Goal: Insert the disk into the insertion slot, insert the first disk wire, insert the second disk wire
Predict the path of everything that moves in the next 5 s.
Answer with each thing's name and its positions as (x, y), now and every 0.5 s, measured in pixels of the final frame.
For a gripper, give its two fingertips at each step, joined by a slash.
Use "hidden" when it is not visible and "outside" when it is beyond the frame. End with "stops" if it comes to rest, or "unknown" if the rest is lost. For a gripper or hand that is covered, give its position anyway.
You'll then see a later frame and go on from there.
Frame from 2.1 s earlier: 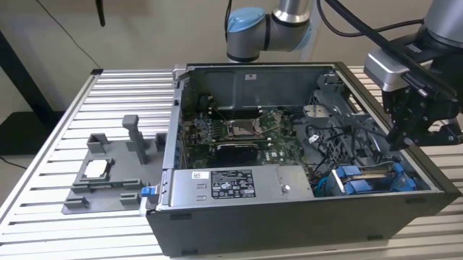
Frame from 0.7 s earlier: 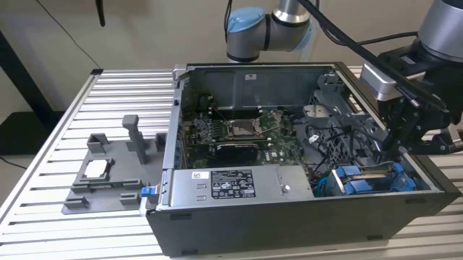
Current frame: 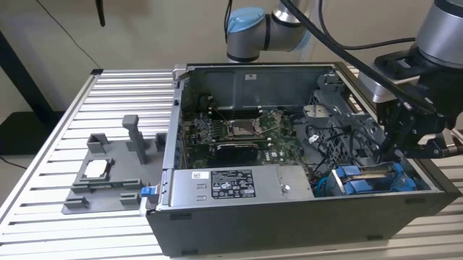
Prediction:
gripper: (386, 154)/(389, 159) (384, 156)/(387, 161) (383, 157)/(387, 162) (382, 157)/(385, 162) (380, 153)/(383, 158) (381, 156)/(384, 161) (380, 159)/(383, 164) stops

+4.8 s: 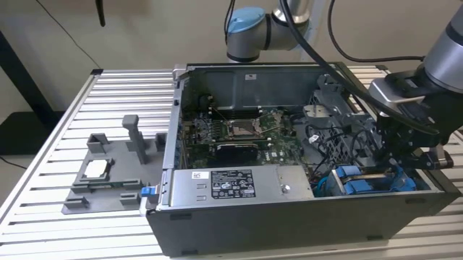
gripper: (380, 161)/(383, 166) (380, 161)/(383, 166) (379, 162)/(382, 167) (379, 162)/(382, 167) (379, 164)/(381, 169) (378, 163)/(382, 170) (380, 158)/(385, 167) (385, 150)/(391, 159) (389, 146)/(394, 155) (390, 144)/(396, 153) (392, 141)/(398, 150)

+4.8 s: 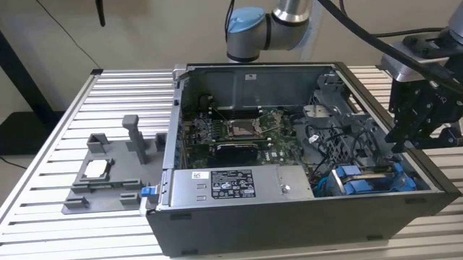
gripper: (391, 142)/(397, 151) (393, 140)/(398, 150) (393, 140)/(399, 149) (393, 140)/(399, 149) (392, 138)/(397, 147) (388, 134)/(394, 143) (385, 134)/(390, 142) (380, 134)/(386, 143) (376, 134)/(381, 143) (372, 134)/(378, 143) (370, 134)/(376, 143)

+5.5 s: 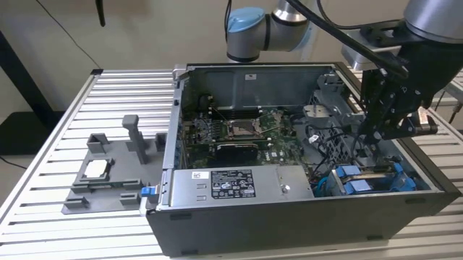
gripper: (365, 134)/(370, 143) (363, 132)/(368, 140) (358, 128)/(362, 136) (349, 124)/(354, 132) (344, 123)/(348, 131) (343, 124)/(347, 132) (341, 125)/(347, 133) (339, 126)/(345, 134) (340, 127)/(345, 133) (342, 128)/(344, 131) (343, 130)/(345, 133)

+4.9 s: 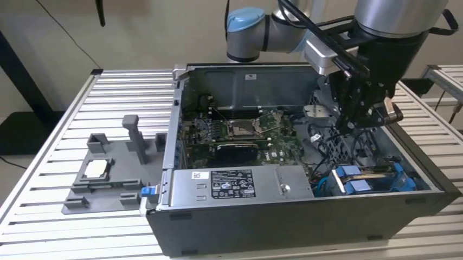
gripper: (343, 129)/(345, 132) (345, 133)/(347, 136) (349, 137)/(351, 140) (355, 144)/(356, 146) (361, 150)/(361, 151) (361, 151)/(361, 151) (359, 149)/(360, 149) (354, 141)/(355, 141) (356, 134)/(356, 134) (353, 128)/(354, 129) (346, 124)/(346, 124)

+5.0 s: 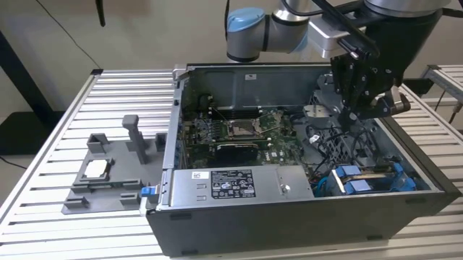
gripper: (346, 124)/(346, 124) (342, 122)/(343, 122) (342, 122)/(342, 122) (341, 121)/(343, 123) (337, 118)/(345, 127) (338, 121)/(345, 131) (337, 124)/(344, 134) (338, 126)/(345, 136) (339, 129)/(343, 134) stops

